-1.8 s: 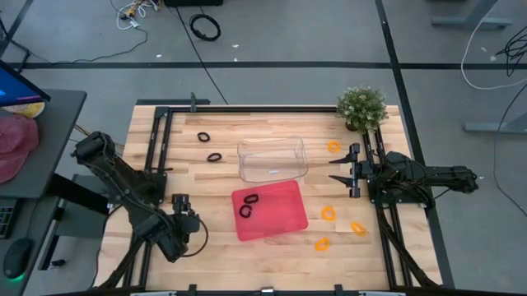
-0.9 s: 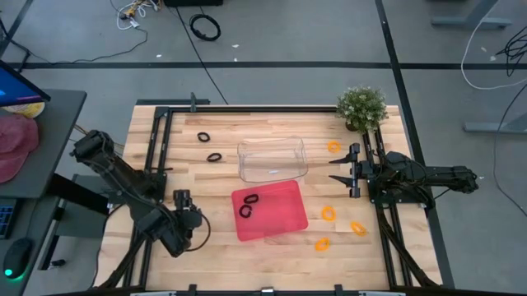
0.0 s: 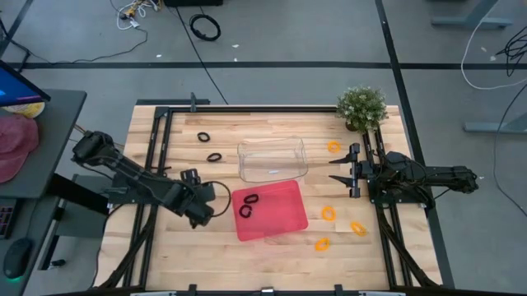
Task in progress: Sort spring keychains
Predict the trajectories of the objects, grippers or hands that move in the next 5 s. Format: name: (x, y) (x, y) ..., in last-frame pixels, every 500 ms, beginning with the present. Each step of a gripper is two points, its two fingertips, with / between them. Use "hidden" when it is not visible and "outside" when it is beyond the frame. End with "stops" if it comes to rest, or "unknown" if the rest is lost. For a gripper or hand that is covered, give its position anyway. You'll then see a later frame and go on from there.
robot's left gripper: (203, 186)/(206, 202) (205, 175)/(209, 190) (205, 166)/(211, 180) (207, 159)/(213, 173) (208, 152)/(215, 166) (205, 145)/(213, 158) (205, 139)/(213, 152) (203, 136)/(212, 148) (205, 139)/(214, 150) (201, 142)/(210, 153) (201, 142)/(209, 153)

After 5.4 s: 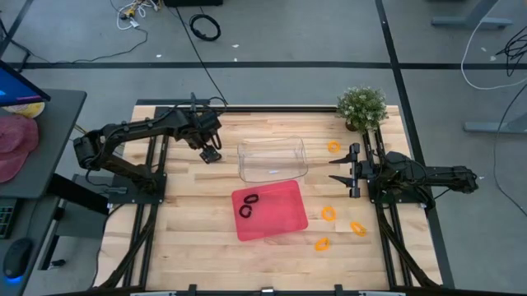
robot's left gripper: (201, 142)/(210, 152) (204, 137)/(213, 148) (207, 136)/(215, 147) (209, 135)/(217, 147) (213, 138)/(220, 150) (215, 140)/(222, 151) (215, 144)/(222, 155) (213, 147)/(220, 159) stops

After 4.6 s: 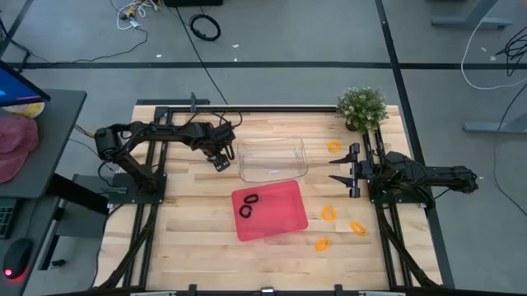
robot's left gripper: (217, 147)/(223, 159) (216, 149)/(223, 160) (218, 152)/(225, 163) (219, 152)/(225, 163) (219, 153)/(225, 164) (218, 154)/(225, 165) (216, 156)/(223, 166) (215, 157)/(222, 168) (212, 159)/(219, 170) stops

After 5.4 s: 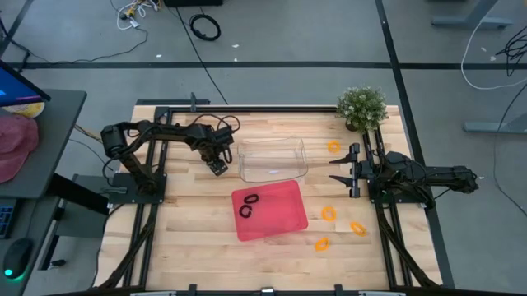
black spring keychain: hidden hidden hidden hidden hidden hidden hidden hidden (217, 157) (222, 163) (228, 172)
robot's left gripper: (207, 162)/(214, 173) (207, 163)/(213, 173) (208, 169)/(208, 169) (208, 168)/(208, 168) (208, 168)/(208, 168) (206, 166)/(206, 166) (203, 161)/(204, 161) (207, 156)/(207, 156) (210, 157)/(210, 157) (220, 165)/(220, 165) (226, 172)/(226, 172)

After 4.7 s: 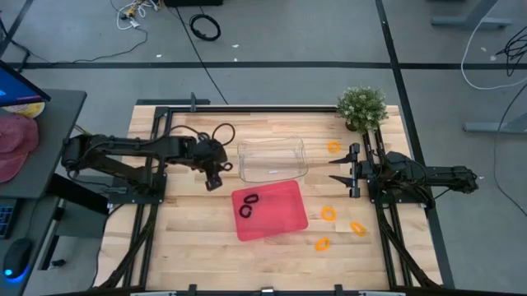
black spring keychain: (226, 167) (230, 175) (231, 181) (241, 187) (246, 188) hidden hidden hidden hidden hidden hidden
robot's left gripper: (223, 169)/(223, 169) (226, 175)/(226, 175) (226, 179)/(226, 179) (237, 185)/(237, 185) (242, 186)/(242, 186) (251, 194)/(251, 194) (261, 200)/(261, 200) (261, 197)/(261, 197) (265, 194)/(265, 194) stops

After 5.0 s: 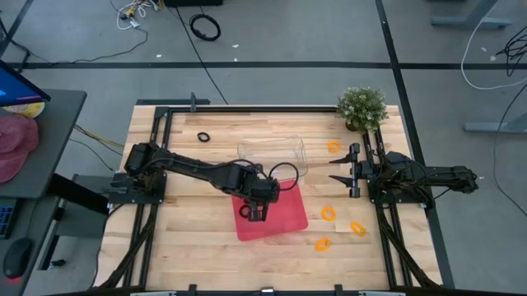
robot's left gripper: (265, 193)/(265, 197) (265, 189)/(265, 203) (264, 188)/(265, 203) (262, 188)/(263, 203) (257, 185)/(259, 200) (253, 180)/(257, 194) (230, 171)/(235, 184) (215, 161)/(221, 172) (214, 159)/(221, 170) (217, 160)/(227, 167) (229, 152)/(238, 160)

